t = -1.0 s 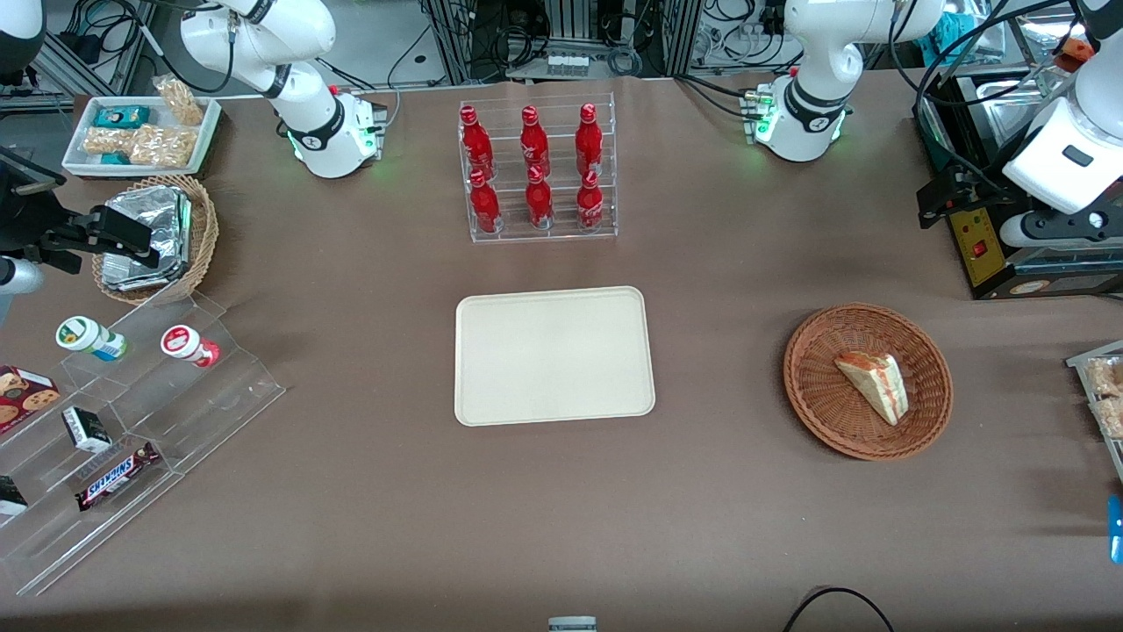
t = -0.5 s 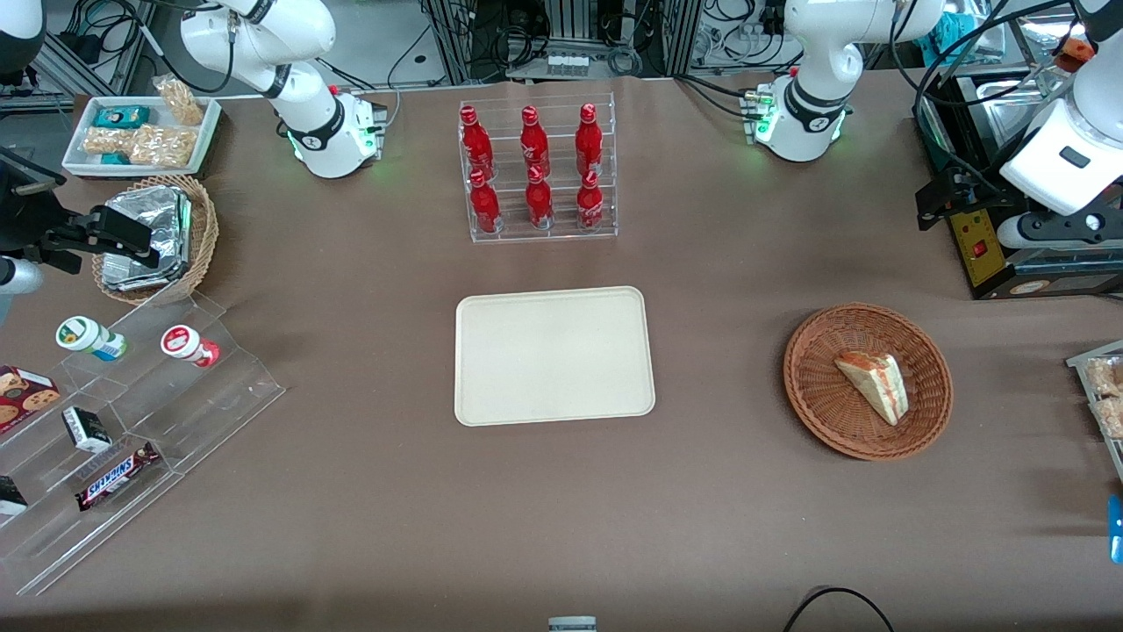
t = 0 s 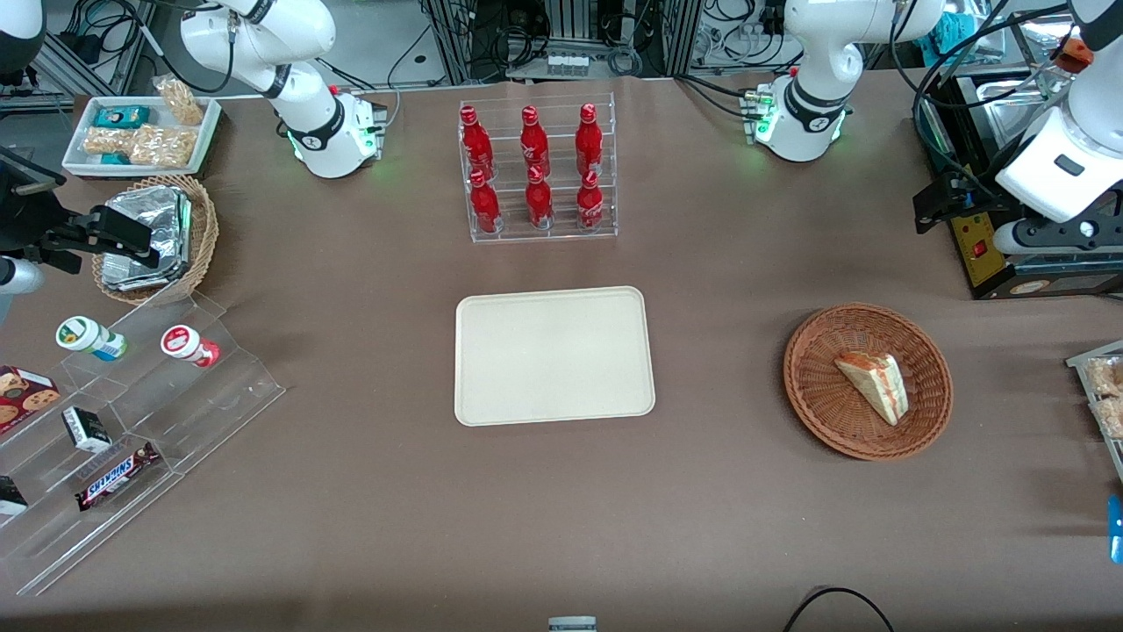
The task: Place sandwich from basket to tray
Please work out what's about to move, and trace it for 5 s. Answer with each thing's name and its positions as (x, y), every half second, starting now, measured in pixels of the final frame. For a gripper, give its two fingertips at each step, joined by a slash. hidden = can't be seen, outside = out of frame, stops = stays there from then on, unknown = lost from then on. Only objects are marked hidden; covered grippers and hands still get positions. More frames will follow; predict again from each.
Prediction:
triangular sandwich: (874, 383) (874, 383) (874, 383) (874, 383) (874, 383) (874, 383) (865, 371) (798, 355) (669, 358) (583, 363) (548, 360)
gripper: (920, 228)/(995, 226) (907, 245)/(979, 244) (879, 305)/(938, 302) (882, 348)/(930, 334) (880, 387)/(909, 354) (867, 390)/(892, 359) (871, 366)/(879, 358) (797, 339)/(805, 336) (669, 332)/(677, 332) (577, 341)/(585, 340) (543, 342)/(550, 340)

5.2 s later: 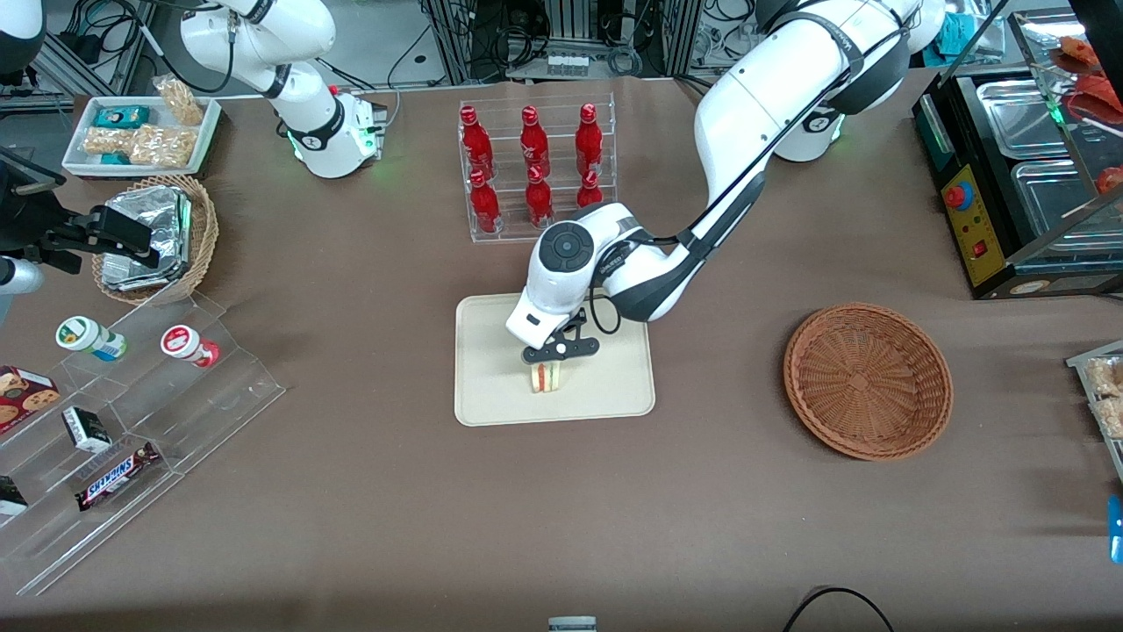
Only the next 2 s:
gripper: (539, 338)/(549, 337) (525, 346)/(569, 339) (618, 339)/(672, 329) (715, 337)/(771, 323) (816, 271)/(880, 264)

